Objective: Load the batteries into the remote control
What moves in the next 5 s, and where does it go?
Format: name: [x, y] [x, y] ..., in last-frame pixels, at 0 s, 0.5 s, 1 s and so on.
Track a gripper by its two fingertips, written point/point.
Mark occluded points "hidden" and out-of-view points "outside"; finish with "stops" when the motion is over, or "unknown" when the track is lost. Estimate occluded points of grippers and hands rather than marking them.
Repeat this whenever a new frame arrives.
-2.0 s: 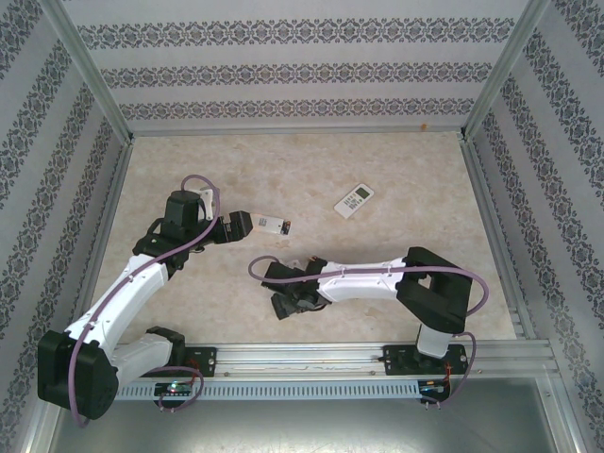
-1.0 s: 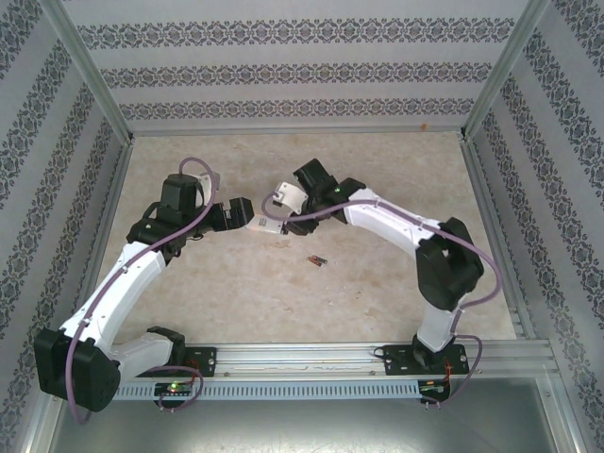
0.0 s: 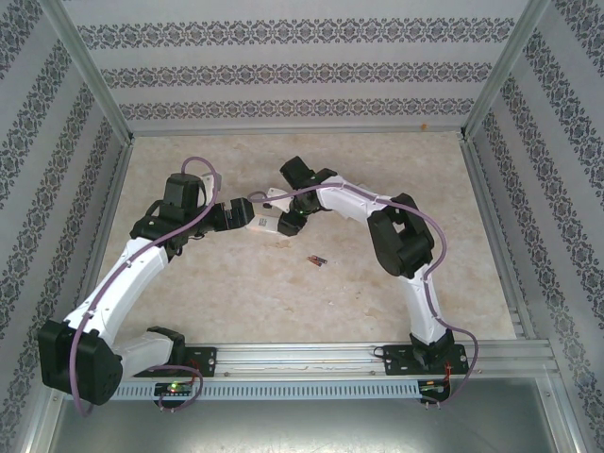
robot's left gripper: [222, 214]/[251, 210] [222, 215]/[251, 210] [222, 216]/[250, 209] [235, 214]/[255, 208] [237, 227]/[255, 223] [237, 227]/[254, 224] [237, 227]/[254, 224] [237, 227]/[254, 224] [237, 227]/[254, 224] [237, 227]/[255, 223] [220, 215]/[246, 203]
robot's right gripper: [283, 230]/[288, 218] [284, 236]/[289, 221] [281, 211]/[296, 200] [291, 223]/[305, 227] [290, 221]/[304, 224] [289, 216]/[303, 219] [284, 222]/[300, 225] [285, 225]/[301, 227] [287, 224]/[297, 226] [280, 222]/[291, 225] [266, 220]/[288, 202]

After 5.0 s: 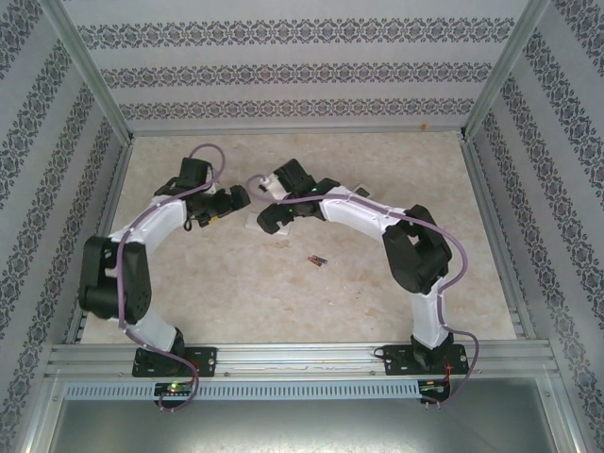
white remote control: [268, 225] [268, 225] [259, 217] [239, 220] [221, 222] [205, 218] hidden hidden [204, 220] stops
white remote control: [354, 201] [354, 201] [354, 201] [354, 201] hidden hidden hidden hidden [354, 201] [354, 201] [326, 200]
white battery cover: [283, 227] [283, 227] [272, 225] [249, 233] hidden hidden hidden hidden hidden hidden hidden
robot's left gripper: [219, 215]/[246, 203] [207, 225]/[229, 206] [205, 229]/[222, 206] [220, 218]/[226, 204] [212, 214]/[215, 210] [198, 202]/[204, 202] [199, 204]/[204, 206] [203, 204]/[222, 210] [233, 183]/[265, 181] [238, 198]/[267, 198] [246, 196]/[273, 186]
robot's right gripper: [265, 221]/[288, 202] [264, 234]/[273, 213] [264, 231]/[271, 221] [229, 226]/[239, 220] [220, 224]/[239, 215] [268, 210]/[292, 208] [290, 215]/[315, 214] [317, 210]/[342, 214] [344, 191]/[370, 208] [343, 196]/[363, 208] [332, 194]/[347, 198]

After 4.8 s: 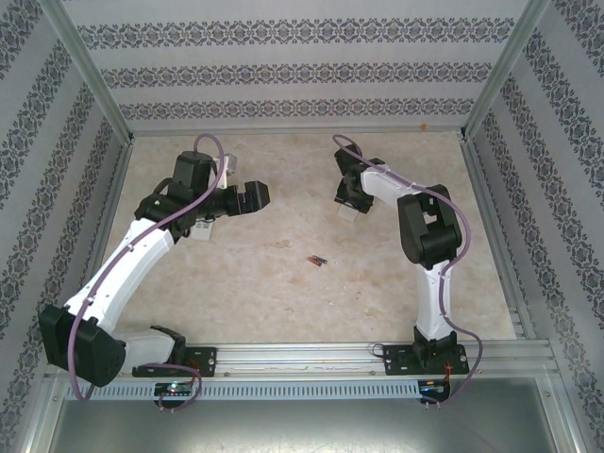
white remote control: [354, 201] [285, 199] [276, 211] [263, 212] [257, 206] [277, 174] [245, 162] [243, 168] [241, 174] [234, 176] [243, 197]
white battery cover: hidden hidden hidden hidden hidden hidden [259, 179] [256, 185] [259, 207] [271, 257] [285, 277]
robot's left gripper: [239, 200]/[268, 196] [260, 189]/[282, 177] [269, 199]/[272, 196] [243, 208]/[247, 203] [238, 209]/[242, 204] [217, 179]/[232, 154] [241, 151]/[241, 140] [241, 153]/[241, 150] [233, 155]/[234, 153] [223, 161]/[225, 158] [248, 193]/[250, 190]
robot's right gripper: [346, 200]/[359, 206] [280, 204]/[293, 200] [269, 219]/[282, 214] [255, 243]/[269, 213] [261, 220]/[263, 215] [274, 189]/[278, 187] [246, 174]/[247, 175] [249, 176]/[252, 180] [257, 192]/[260, 194] [271, 203]/[273, 204] [251, 219]/[273, 196]

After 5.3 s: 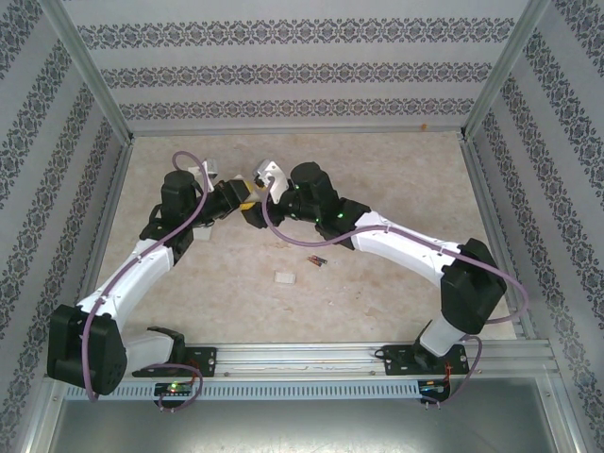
white remote control: [252, 198] [251, 197] [254, 203] [268, 230] [268, 241] stops
robot's left gripper: [249, 189]/[252, 187] [249, 186]/[252, 183] [229, 190]/[248, 180] [185, 210]/[215, 200] [197, 227]/[225, 216] [212, 231]/[238, 219] [221, 233]/[246, 223] [221, 233]/[246, 223] [222, 235]/[247, 224] [231, 238]/[256, 226] [237, 241]/[259, 231]
robot's right gripper: [243, 206]/[258, 187] [248, 217]/[263, 198] [257, 212]/[266, 198] [280, 246]/[279, 231] [279, 250]/[277, 232] [285, 227]/[296, 211] [319, 250]/[328, 247] [316, 259]/[324, 255] [319, 258]/[323, 256] [307, 228]/[309, 228] [286, 232]/[289, 232]

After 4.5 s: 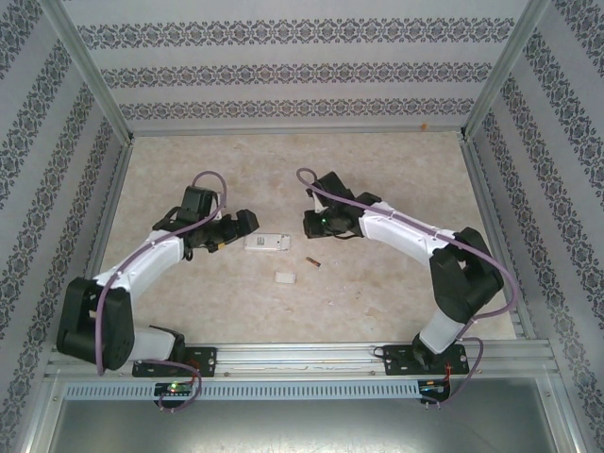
black battery: hidden hidden hidden hidden [286, 244] [286, 245] hidden [291, 228] hidden hidden hidden
robot's left gripper: [231, 238]/[256, 226] [237, 240]/[259, 231] [239, 242]/[258, 233] [239, 242]/[258, 233] [246, 237]/[264, 230] [246, 237]/[262, 230] [246, 237]/[262, 231] [240, 234]/[261, 227] [218, 224]/[243, 216] [215, 225]/[242, 218] [213, 221]/[241, 214]
robot's right gripper: [308, 229]/[310, 229] [286, 232]/[288, 232] [284, 239]/[290, 239] [285, 236]/[292, 237] [284, 231]/[288, 232] [287, 235]/[289, 235] [292, 245]/[295, 246] [304, 211]/[316, 212] [286, 224]/[298, 226] [298, 214]/[298, 214] [296, 193]/[296, 193]

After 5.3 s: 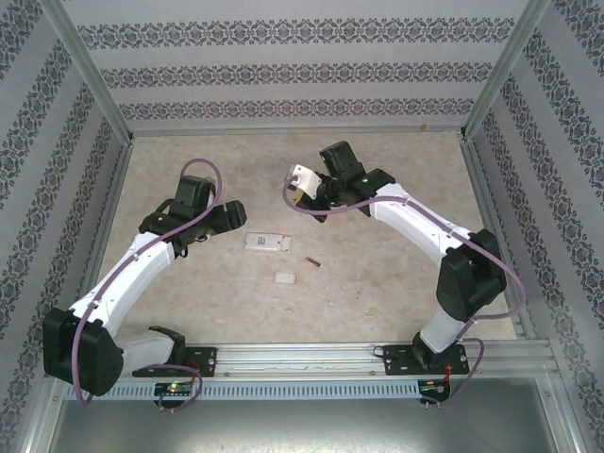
robot's left gripper: [212, 222]/[240, 214] [215, 221]/[243, 213] [227, 232]/[252, 224] [230, 236]/[255, 228] [231, 236]/[256, 228] [231, 236]/[256, 228] [233, 236]/[256, 228] [238, 238]/[257, 232] [240, 240]/[258, 233] [243, 245]/[259, 237] [242, 245]/[259, 237]
robot's right gripper: [298, 202]/[298, 202] [291, 199]/[292, 198] [288, 219]/[288, 219] [288, 233]/[289, 233] [287, 239]/[288, 239] [287, 240]/[292, 241] [287, 235]/[294, 237] [291, 233]/[294, 234] [288, 236]/[289, 237] [287, 240]/[290, 241] [284, 233]/[291, 234]

